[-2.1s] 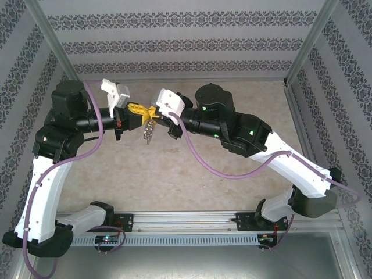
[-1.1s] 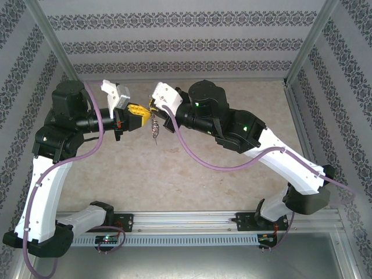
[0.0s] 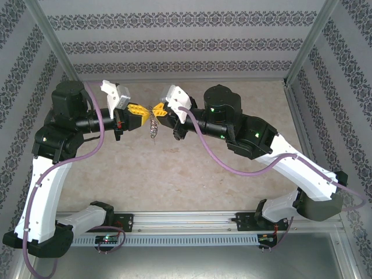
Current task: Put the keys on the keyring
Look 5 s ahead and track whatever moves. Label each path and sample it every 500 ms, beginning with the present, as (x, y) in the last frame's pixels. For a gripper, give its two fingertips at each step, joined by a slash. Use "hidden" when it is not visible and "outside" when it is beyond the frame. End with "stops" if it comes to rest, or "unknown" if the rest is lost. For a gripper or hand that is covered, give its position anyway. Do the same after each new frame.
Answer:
metal plate with keyrings: (153, 124) (151, 124) (150, 124) (149, 123) (149, 122) (148, 121) (149, 121) (150, 120) (150, 120) (150, 120) (149, 117)
robot's right gripper: (154, 111)/(154, 111) (151, 114)/(151, 113) (149, 110)/(150, 110) (151, 109)/(151, 108) (152, 109)/(152, 108) (153, 107)/(153, 107) (154, 107)/(155, 106) (162, 99)/(162, 99) (162, 107)/(163, 106) (157, 109)/(157, 108) (155, 108)/(155, 107)

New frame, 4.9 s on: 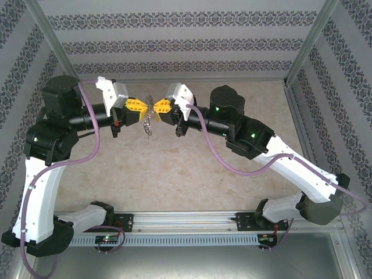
metal plate with keyrings: (149, 116) (151, 118) (153, 125) (155, 142) (156, 166) (164, 167) (164, 167) (164, 164) stops
key with yellow tag: (156, 113) (156, 112) (163, 109) (179, 109) (190, 122) (197, 128) (201, 129) (202, 129) (206, 130) (209, 131) (209, 132)
robot's left gripper: (147, 108)/(147, 108) (147, 110)/(147, 110) (147, 110)/(147, 110) (149, 132)/(149, 132) (151, 161)/(151, 161) (164, 160)/(164, 160) (168, 156)/(171, 157) (169, 153)/(176, 160) (177, 161)/(183, 166) stops
robot's right gripper: (155, 108)/(155, 107) (155, 107)/(155, 107) (156, 106)/(156, 106) (178, 99)/(178, 99) (192, 118)/(193, 118) (199, 123)/(199, 122) (203, 122)/(203, 122) (204, 124)/(204, 124) (208, 125)/(208, 125) (211, 127)/(211, 126) (211, 126)/(211, 126)

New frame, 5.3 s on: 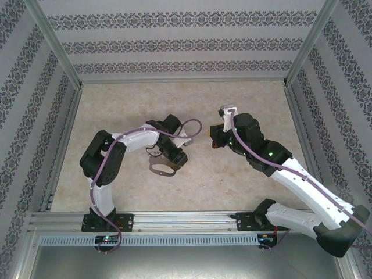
key with yellow tag: (209, 132) (209, 132) (209, 132) (210, 133) (211, 134) (213, 135) (213, 135) (213, 138) (215, 142) (218, 145) (218, 145)
robot's left gripper: (179, 160)/(184, 164) (180, 161)/(184, 165) (180, 162)/(184, 166) (180, 165)/(184, 169) (183, 164)/(187, 168) (186, 166)/(189, 169) (188, 167)/(190, 169) (188, 159)/(191, 161) (188, 155)/(192, 159) (189, 161)/(193, 165) (176, 157)/(181, 160)
robot's right gripper: (211, 127)/(211, 127) (211, 127)/(212, 127) (211, 128)/(212, 128) (211, 128)/(212, 128) (213, 128)/(213, 128) (213, 129)/(214, 129) (213, 129)/(214, 129) (214, 130)/(214, 130) (217, 140)/(217, 140) (220, 141)/(221, 141) (219, 141)/(220, 141)

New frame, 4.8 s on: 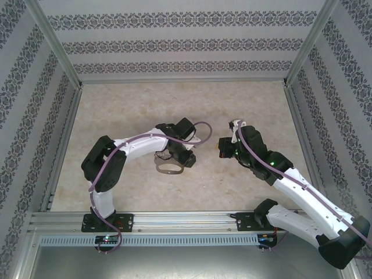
key with yellow tag: (219, 145) (214, 145) (208, 145) (209, 144) (209, 144) (209, 144) (207, 145) (203, 151) (199, 159) (195, 163) (195, 164)
robot's left gripper: (186, 160)/(191, 164) (157, 159)/(163, 160) (151, 160)/(156, 160) (153, 155)/(157, 155) (153, 154)/(157, 154) (153, 153)/(156, 154) (153, 155)/(156, 156) (154, 156)/(156, 157) (153, 154)/(157, 155) (150, 155)/(154, 156) (149, 155)/(152, 155)
robot's right gripper: (220, 141)/(221, 141) (214, 141)/(215, 141) (210, 139)/(210, 139) (211, 139)/(211, 139) (211, 139)/(211, 139) (210, 139)/(210, 138) (210, 138)/(210, 138) (204, 148)/(204, 147) (198, 156)/(199, 156) (200, 160)/(200, 160) (199, 158)/(203, 158)

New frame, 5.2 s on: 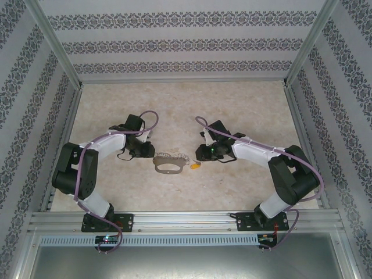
metal plate with keyrings: (170, 163) (171, 163) (172, 163) (172, 163) (172, 163) (172, 163) (172, 163) (172, 163) (171, 162) (169, 161) (162, 140)
robot's left gripper: (149, 155)/(153, 155) (150, 154)/(154, 154) (151, 154)/(155, 154) (151, 154)/(156, 154) (154, 153)/(159, 153) (155, 154)/(159, 154) (155, 154)/(159, 154) (155, 155)/(158, 156) (157, 156)/(157, 156) (155, 149)/(155, 149) (159, 134)/(159, 134)
robot's right gripper: (198, 157)/(202, 157) (196, 156)/(201, 156) (196, 156)/(201, 155) (195, 155)/(201, 155) (195, 155)/(201, 154) (195, 154)/(201, 153) (196, 154)/(202, 153) (196, 154)/(202, 153) (196, 149)/(203, 149) (196, 143)/(204, 140) (190, 129)/(196, 121)

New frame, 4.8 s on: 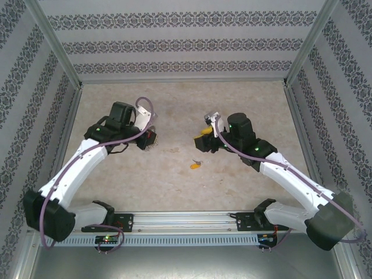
metal plate with keyrings: (151, 137) (178, 144) (171, 133) (171, 132) (171, 131) (172, 126) (173, 119) (174, 111) (172, 112) stops
robot's left gripper: (156, 137)/(156, 137) (164, 123)/(164, 123) (169, 114)/(169, 114) (169, 114)/(169, 114) (169, 116)/(169, 116) (169, 114)/(169, 114) (162, 101)/(163, 107) (161, 94)/(163, 100) (162, 89)/(163, 95) (167, 91)/(167, 96) (167, 90)/(167, 94)
robot's right gripper: (194, 139)/(201, 133) (184, 121)/(188, 113) (184, 119)/(186, 110) (176, 120)/(177, 113) (171, 120)/(171, 114) (170, 117)/(170, 116) (172, 107)/(172, 106) (172, 95)/(172, 95) (169, 95)/(169, 95) stops

